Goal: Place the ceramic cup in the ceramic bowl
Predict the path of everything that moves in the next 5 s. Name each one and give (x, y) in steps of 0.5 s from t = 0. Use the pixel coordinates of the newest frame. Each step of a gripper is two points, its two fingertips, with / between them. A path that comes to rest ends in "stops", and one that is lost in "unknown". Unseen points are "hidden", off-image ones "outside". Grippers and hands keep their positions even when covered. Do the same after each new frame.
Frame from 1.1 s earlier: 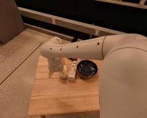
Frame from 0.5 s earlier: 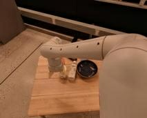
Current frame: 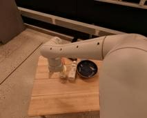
robot's right gripper: (51, 77)/(66, 76) (51, 77)/(66, 76) (51, 77)/(66, 76) (53, 70)/(66, 68) (55, 66)/(69, 64) (59, 64)/(72, 62) (62, 65)/(74, 64) (59, 68)/(71, 67) (59, 69)/(71, 68) (61, 71)/(70, 70) (65, 70)/(66, 70)

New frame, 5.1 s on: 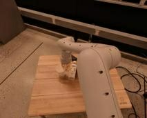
white ceramic cup: (61, 71) (60, 64) (65, 60) (69, 59) (73, 59) (80, 58) (84, 60) (86, 62) (86, 64) stops
robot's right gripper: (65, 69)/(66, 69) (65, 63)/(66, 63) (73, 60)/(74, 60) (73, 60)/(74, 60) (81, 59)/(81, 60) (87, 60)/(88, 60) (92, 62)/(93, 62) (91, 64)/(91, 64) (89, 65)/(90, 66) (87, 65)/(91, 66) (83, 63)/(95, 67)

